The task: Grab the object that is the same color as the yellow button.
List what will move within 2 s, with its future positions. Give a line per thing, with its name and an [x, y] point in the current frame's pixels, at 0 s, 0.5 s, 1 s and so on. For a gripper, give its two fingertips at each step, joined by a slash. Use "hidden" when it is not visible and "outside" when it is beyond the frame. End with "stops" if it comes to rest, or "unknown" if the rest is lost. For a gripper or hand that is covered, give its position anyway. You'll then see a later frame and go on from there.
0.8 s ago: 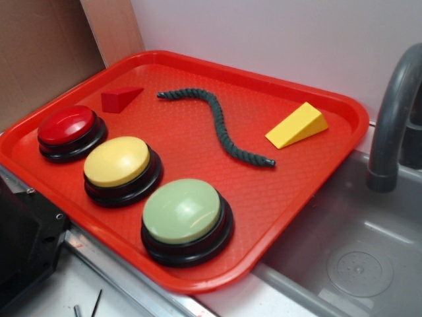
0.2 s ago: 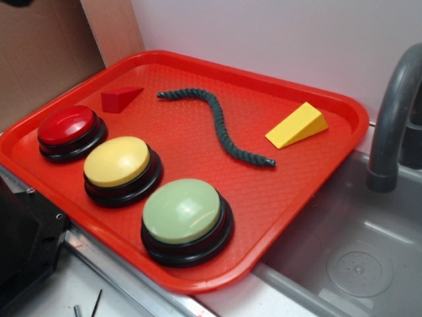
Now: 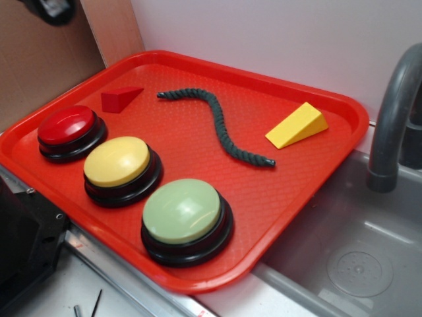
robot's right gripper: outside/[67, 15] [145, 49]/[177, 67] [230, 86]/[265, 109] [283, 110]/[317, 135] [295, 118]/[326, 139]

